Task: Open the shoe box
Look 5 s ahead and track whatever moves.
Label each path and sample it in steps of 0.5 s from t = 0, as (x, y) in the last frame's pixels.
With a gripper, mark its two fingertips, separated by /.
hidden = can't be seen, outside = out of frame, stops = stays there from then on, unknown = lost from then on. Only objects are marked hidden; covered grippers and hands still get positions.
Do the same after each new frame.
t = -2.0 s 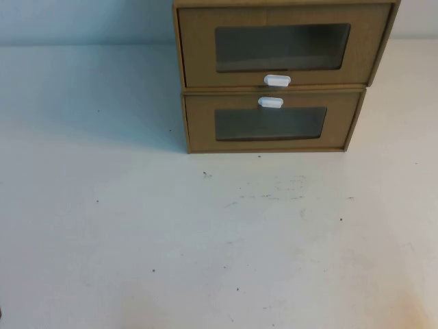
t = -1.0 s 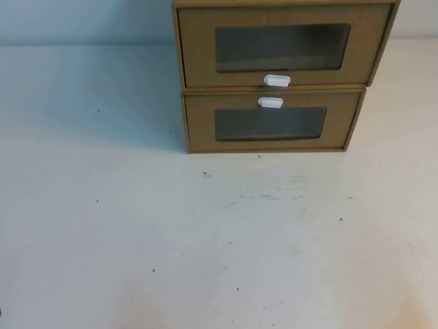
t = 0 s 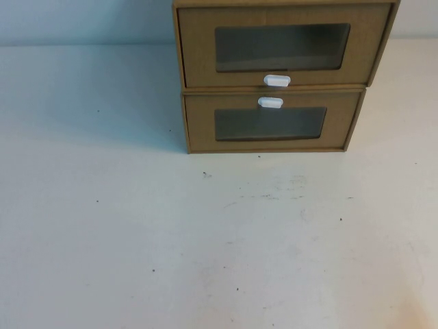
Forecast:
right gripper: outside outside outside outside outside outside outside outside (408, 236)/(402, 247) (369, 188)/(360, 205) (320, 128)/(309, 152)

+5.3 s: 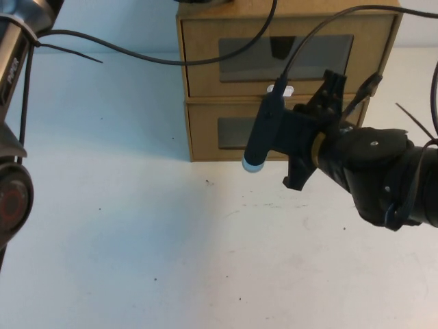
right gripper: (290, 92)/(278, 121) (287, 88)/(275, 116) (284, 85)/(273, 111) (282, 81)/(271, 107) (282, 81)/(271, 106) (283, 81)/(273, 103) (283, 82)/(276, 98) (283, 82)/(278, 94) (291, 77)/(284, 93) (298, 72)/(289, 94) (287, 76)/(280, 95)

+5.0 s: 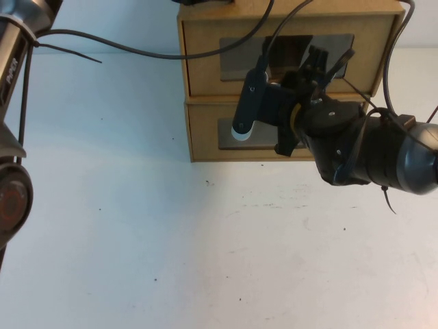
brown cardboard shoe box drawer: (286, 53) (290, 57) (294, 60) (298, 66) (302, 86) (306, 106) (306, 121) (304, 127) stops
left gripper: (232, 2)/(229, 0) (235, 2)/(233, 0) (239, 1)/(236, 0) (242, 1)/(239, 0) (243, 1)/(240, 0) (244, 2)/(242, 0) (245, 2)/(242, 0) outside outside outside outside
right gripper: (287, 76)/(280, 95) (292, 83)/(285, 99) (296, 90)/(290, 104) (300, 105)/(295, 116) (305, 149)/(300, 160) (309, 193)/(305, 204) (309, 225)/(305, 236) (326, 243)/(318, 267) outside outside outside

